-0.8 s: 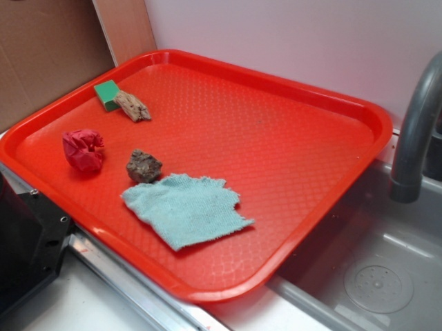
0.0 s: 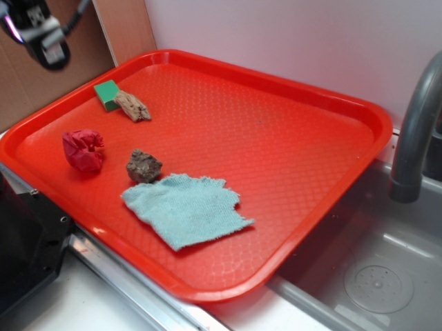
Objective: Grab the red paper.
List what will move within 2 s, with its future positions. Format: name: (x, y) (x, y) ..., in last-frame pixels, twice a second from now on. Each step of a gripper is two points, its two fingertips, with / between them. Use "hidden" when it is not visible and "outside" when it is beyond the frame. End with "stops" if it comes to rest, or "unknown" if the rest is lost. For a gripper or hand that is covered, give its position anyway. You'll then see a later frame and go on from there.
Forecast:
crumpled red paper: (83, 150) (73, 152) (60, 157) (52, 92) (51, 25)
robot's right gripper: (39, 48)/(66, 67) (79, 121)/(99, 143) (80, 151)/(98, 173) (73, 97)/(86, 106) outside

